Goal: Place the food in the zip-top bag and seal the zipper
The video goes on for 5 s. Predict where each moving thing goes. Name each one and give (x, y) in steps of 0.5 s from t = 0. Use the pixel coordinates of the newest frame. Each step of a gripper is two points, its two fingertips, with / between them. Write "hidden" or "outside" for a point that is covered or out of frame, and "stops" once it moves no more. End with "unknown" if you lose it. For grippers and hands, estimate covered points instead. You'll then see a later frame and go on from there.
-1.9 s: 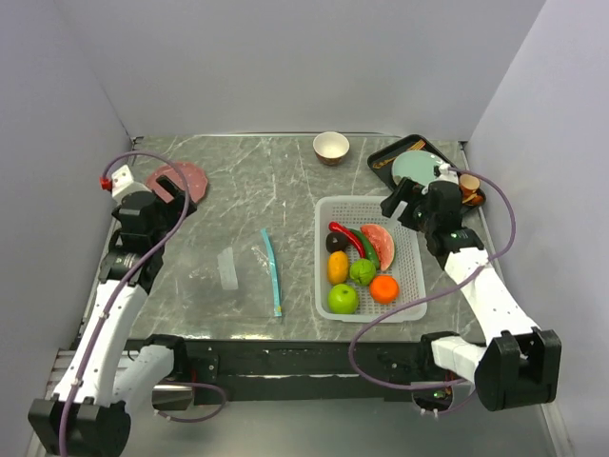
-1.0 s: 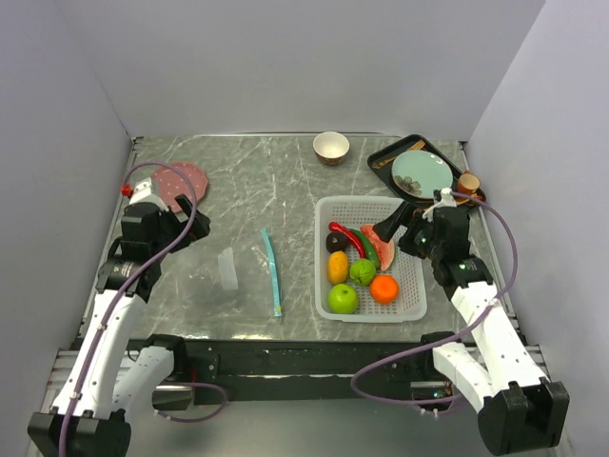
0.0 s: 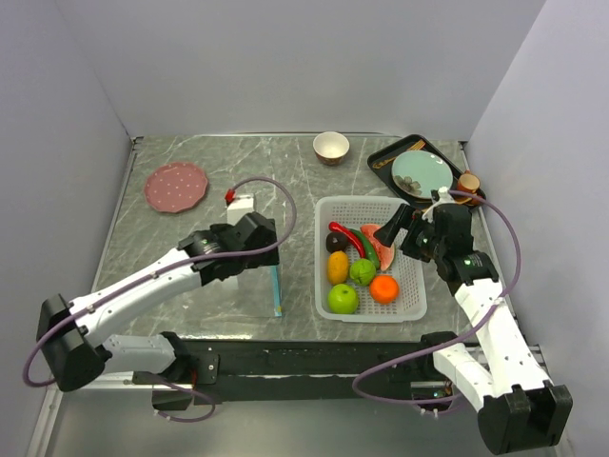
robot's left gripper: (235, 256)/(271, 252) (252, 264)/(285, 260) (268, 263)/(290, 261) (269, 269)/(288, 267) (267, 271)/(277, 270) (265, 271)/(272, 270) (259, 261)/(287, 260) (262, 270)/(267, 270) (266, 258)/(266, 258) (247, 245)/(275, 241) (244, 246)/(270, 246)
robot's right gripper: (376, 233)/(401, 244) (376, 235)/(399, 244) (375, 237)/(397, 245) (373, 240)/(395, 247) (372, 240)/(393, 248) (373, 240)/(394, 248) (373, 240)/(394, 248) (372, 240)/(394, 248) (371, 240)/(392, 248) (368, 239)/(388, 247) (366, 242)/(387, 251)

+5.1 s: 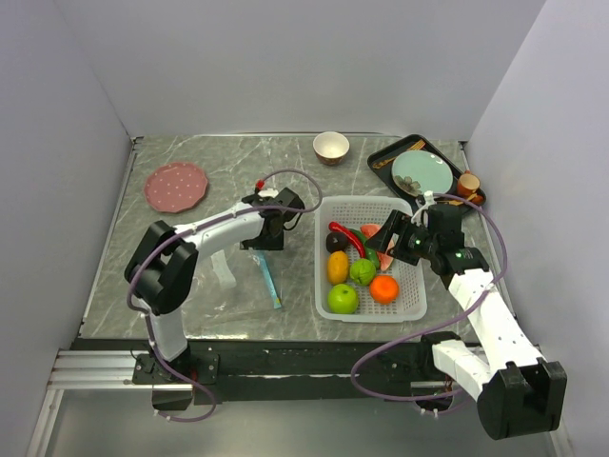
clear zip-top bag with blue zipper: (226, 274) (225, 274) (226, 274) (226, 271) (245, 252) (255, 249) (261, 247) (263, 245) (266, 241) stops
robot's left gripper: (246, 248)/(267, 248) (244, 251)/(267, 253) (252, 260)/(257, 261) (259, 256)/(259, 256) (282, 224)/(282, 224) (289, 232)/(289, 232) (295, 233)/(295, 233) (286, 232)/(286, 232) (266, 232)/(279, 231) (276, 236)/(303, 234) (274, 241)/(299, 238)
robot's right gripper: (366, 243)/(387, 251) (366, 244)/(386, 252) (366, 245)/(386, 254) (365, 245)/(386, 254) (362, 241)/(381, 249) (322, 239)/(336, 241) (306, 243)/(319, 244) (310, 239)/(310, 239) (304, 237)/(304, 237) stops

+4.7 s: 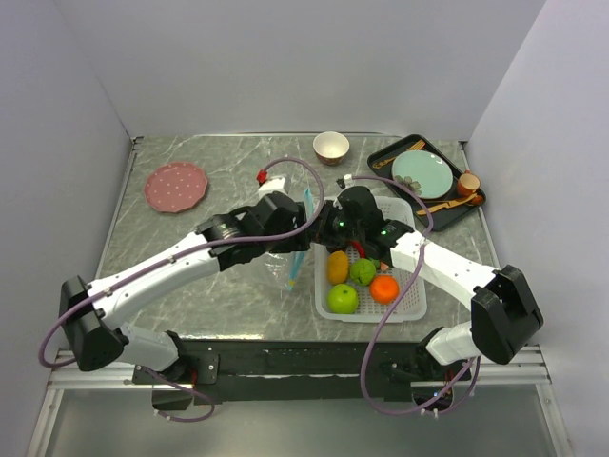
clear zip-top bag with blue zipper: (268, 240) (268, 239) (267, 238) (261, 238) (258, 245) (258, 253) stops
white plastic basket: (370, 259) (370, 259) (370, 259) (370, 259) (370, 259) (370, 259) (370, 259) (370, 259) (367, 254) (364, 247) (364, 247)
watermelon slice: (380, 245) (380, 245) (380, 245) (380, 245) (380, 245) (380, 245) (380, 245) (380, 245) (373, 240) (366, 232) (370, 225)
green apple: (343, 299) (343, 299) (343, 299) (343, 299) (343, 299) (343, 299) (343, 299) (343, 299) (340, 293) (336, 286) (336, 286)
green chili pepper: (367, 246) (367, 246) (367, 246) (367, 246) (367, 246) (367, 246) (367, 246) (367, 246) (363, 241) (357, 235) (359, 236)
robot's left gripper: (282, 240)/(308, 238) (273, 237)/(297, 234) (284, 230)/(287, 230) (257, 232)/(257, 232) (255, 238)/(255, 238) (265, 243)/(265, 243) (270, 243)/(270, 243) stops
robot's right gripper: (301, 235)/(301, 235) (301, 234)/(301, 234) (303, 233)/(303, 233) (304, 239)/(304, 239) (298, 235)/(310, 237) (351, 233)/(375, 242) (367, 249)/(393, 259) (377, 249)/(400, 257) (372, 249)/(390, 257) (372, 246)/(378, 249) (381, 237)/(388, 239)

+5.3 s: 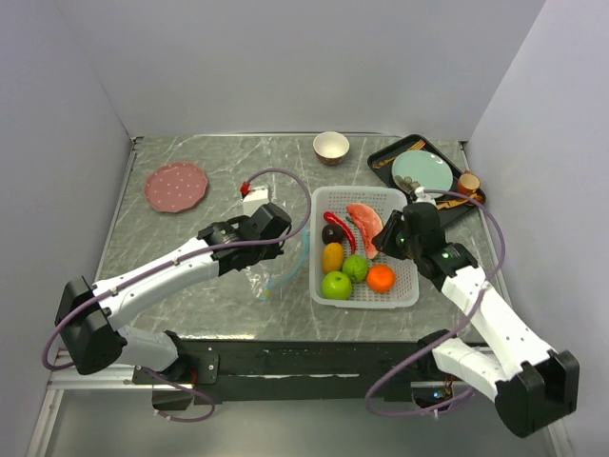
clear zip-top bag with blue zipper: (261, 256) (266, 253) (266, 253) (265, 257) (265, 258) (256, 254) (249, 252) stops
watermelon slice: (366, 228) (336, 244) (309, 260) (291, 251) (269, 266) (246, 268) (233, 269) (226, 271) stops
robot's left gripper: (272, 246)/(272, 246) (278, 241)/(278, 241) (280, 239)/(280, 239) (277, 243)/(277, 243) (278, 244)/(278, 244) (258, 232)/(258, 232) (258, 237)/(258, 237) stops
robot's right gripper: (375, 240)/(383, 243) (350, 255)/(356, 256) (321, 273)/(328, 274) (302, 256)/(308, 257) (285, 254)/(298, 257) (311, 230)/(337, 236) (346, 260)/(374, 268) (346, 268)/(370, 274) (345, 266)/(370, 272) (350, 262)/(372, 267) (351, 254)/(371, 259)

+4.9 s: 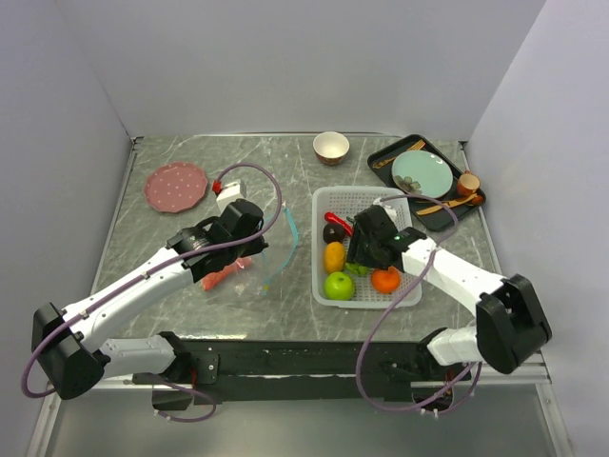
bumpy green fruit: (359, 263) (353, 253) (342, 248) (319, 246) (292, 246) (276, 248) (246, 270) (238, 275) stops
robot's right gripper: (350, 259)/(370, 263) (349, 247)/(368, 252) (337, 248)/(355, 252) (309, 240)/(324, 243) (280, 245)/(296, 246) (275, 245)/(298, 244) (300, 229)/(330, 230) (331, 244)/(362, 246) (324, 258)/(351, 258) stops

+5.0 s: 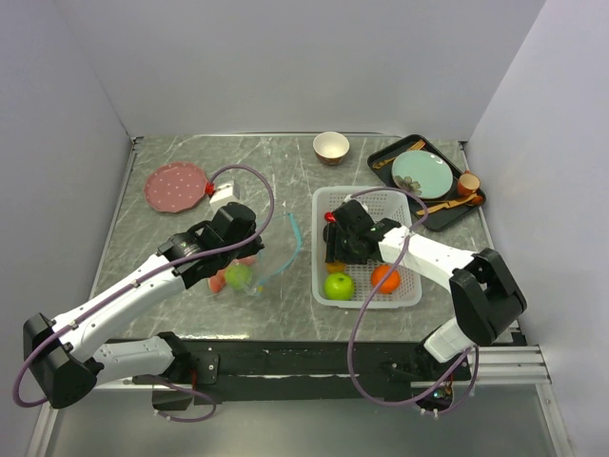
yellow mango: (335, 258) (336, 257) (344, 253) (348, 253) (350, 247) (345, 236) (315, 239) (297, 242) (288, 240) (285, 239) (284, 244)
robot's right gripper: (328, 260)/(348, 261) (329, 257)/(346, 259) (337, 254)/(357, 256) (340, 259)/(361, 261) (344, 252)/(363, 254) (338, 242)/(357, 244) (310, 241)/(327, 241) (288, 254)/(304, 251) (281, 250)/(298, 248) stops

